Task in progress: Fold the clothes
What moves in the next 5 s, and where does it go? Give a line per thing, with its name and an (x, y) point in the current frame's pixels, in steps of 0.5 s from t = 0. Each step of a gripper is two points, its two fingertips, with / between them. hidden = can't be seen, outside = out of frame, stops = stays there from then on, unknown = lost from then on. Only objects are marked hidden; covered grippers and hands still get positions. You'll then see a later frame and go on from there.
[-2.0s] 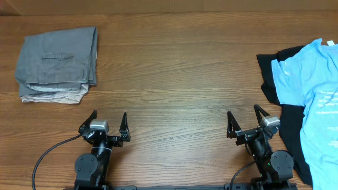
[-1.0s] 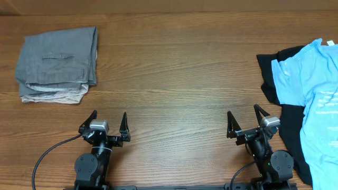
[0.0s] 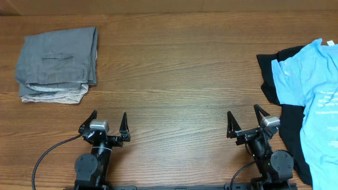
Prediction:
robot's right gripper: (229, 112)/(255, 106) (229, 112)/(255, 106) (229, 112)/(255, 106) (229, 112)/(255, 106) (229, 112)/(255, 106) (229, 112)/(255, 105) (237, 116)/(266, 105) (249, 98)/(282, 91) (237, 83)/(267, 82) (234, 83)/(263, 82) (264, 76)/(289, 82)

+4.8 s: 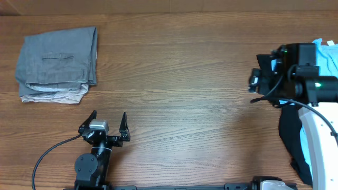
robot's right gripper: (251, 81)/(278, 84) (271, 72)/(295, 79) (272, 72)/(292, 77) (283, 73)/(294, 77) (286, 71)/(300, 76) (286, 70)/(300, 76) (284, 70)/(298, 76) stops

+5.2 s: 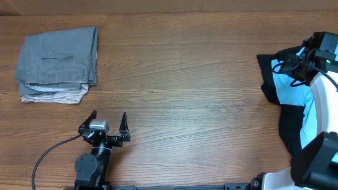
robot's right gripper: (284, 66)/(297, 71) (295, 68)/(299, 69) (287, 66)/(295, 70) (281, 66)/(293, 70) (283, 64)/(294, 68) (278, 71)/(289, 74) (281, 72)/(287, 73) (277, 71)/(287, 73) (281, 57)/(292, 59) (313, 37)/(323, 42) (302, 52)/(311, 57)

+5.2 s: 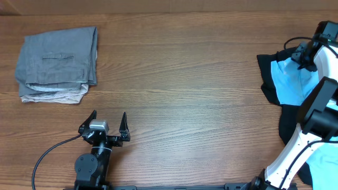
light blue printed T-shirt: (320, 106) (320, 106) (320, 106) (320, 106) (320, 106) (320, 106) (320, 106) (320, 105) (319, 101) (288, 101) (250, 104)
robot's right gripper: (298, 58)/(306, 63) (296, 62)/(305, 68) (297, 65)/(305, 71) (301, 67)/(308, 71) (305, 68)/(310, 72) (299, 67)/(306, 70) (302, 70)/(302, 70) (307, 60)/(307, 60) (306, 47)/(306, 47) (226, 34)/(226, 34) (144, 63)/(144, 63)

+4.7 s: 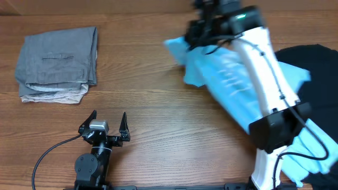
light blue printed T-shirt: (262, 102) (240, 105) (236, 106) (236, 106) (236, 106) stops
robot's left gripper: (97, 111)/(124, 113) (97, 111)/(125, 113) (97, 111)/(124, 113) (99, 111)/(127, 114) (103, 106)/(132, 115) (119, 87)/(143, 93) (129, 79)/(146, 87) (139, 77)/(149, 83) (142, 83)/(144, 84) (126, 82)/(130, 83) (134, 80)/(141, 84)
robot's right gripper: (178, 42)/(178, 42) (136, 69)/(136, 69) (136, 69)/(137, 69) (137, 70)/(137, 70) (139, 71)/(139, 70) (151, 60)/(152, 60) (151, 62)/(151, 62) (150, 63)/(150, 63) (150, 63)/(150, 63) (153, 60)/(153, 60) (153, 61)/(153, 61)

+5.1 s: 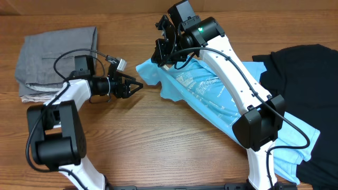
light blue printed T-shirt: (238, 104) (238, 104) (238, 104) (236, 106) (232, 108) (229, 110) (227, 110) (226, 111) (224, 109) (219, 110) (216, 111)
robot's left gripper: (136, 80)/(143, 85) (147, 75)/(152, 84) (150, 80)/(151, 81) (149, 83)/(149, 83) (130, 90)/(130, 90) (126, 99)/(126, 99) (121, 107)/(121, 107) (121, 109)/(121, 109) (126, 107)/(126, 107) (128, 106)/(128, 106) (127, 105)/(128, 105)
robot's right gripper: (153, 61)/(153, 61) (153, 61)/(153, 61) (153, 61)/(153, 61) (145, 59)/(159, 58) (190, 61)/(215, 65) (232, 66)/(234, 67) (224, 79)/(225, 79) (221, 75)/(222, 75) (205, 64)/(206, 64) (171, 60)/(171, 60) (181, 46)/(186, 46)

